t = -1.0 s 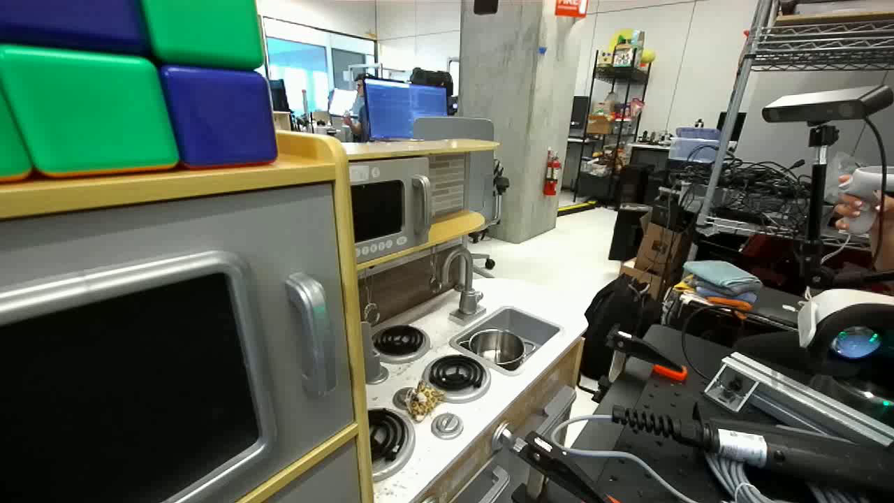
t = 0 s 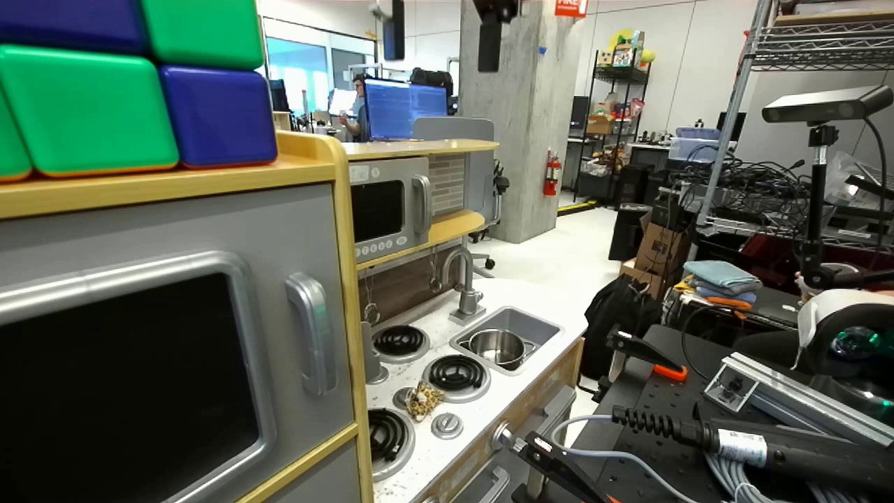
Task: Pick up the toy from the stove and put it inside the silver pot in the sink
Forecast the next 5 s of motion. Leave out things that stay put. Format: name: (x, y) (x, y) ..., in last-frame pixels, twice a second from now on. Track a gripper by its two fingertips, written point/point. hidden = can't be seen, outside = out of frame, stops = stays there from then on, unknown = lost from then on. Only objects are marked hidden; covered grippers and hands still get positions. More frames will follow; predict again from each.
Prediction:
small spotted plush toy: (423, 401) (423, 401) (423, 401) (423, 401) (423, 401) (423, 402) (425, 404) (435, 403) (447, 375) (461, 323) (486, 312)
gripper: (486, 71)/(402, 61) (485, 212)/(419, 218) (484, 238)/(421, 244) (468, 283)/(410, 284) (473, 356)/(424, 355) (464, 373)/(417, 371) (468, 395)/(420, 391) (454, 415)/(417, 407) (453, 411)/(438, 408) (444, 326)/(438, 323) (486, 326)/(481, 323)

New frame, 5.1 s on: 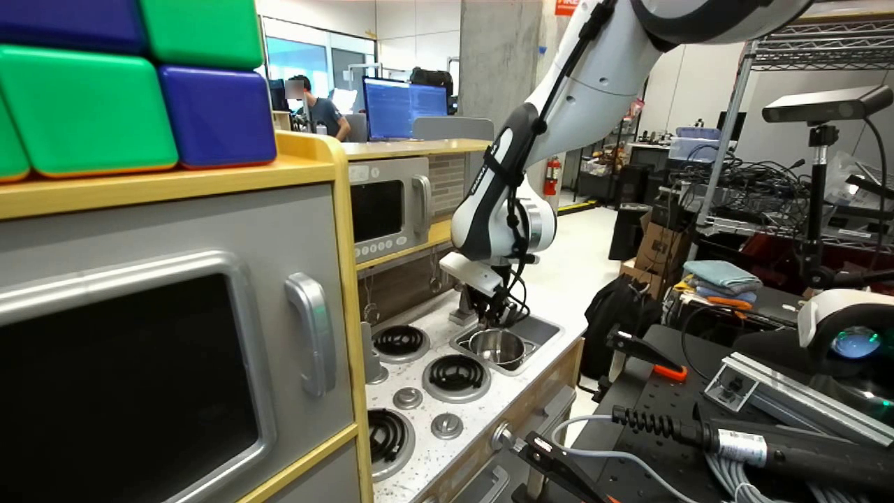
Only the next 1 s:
small spotted plush toy: (494, 319) (491, 344) (499, 356)
gripper: (489, 331)/(484, 328) (493, 337)/(479, 329) (506, 290)/(473, 278)

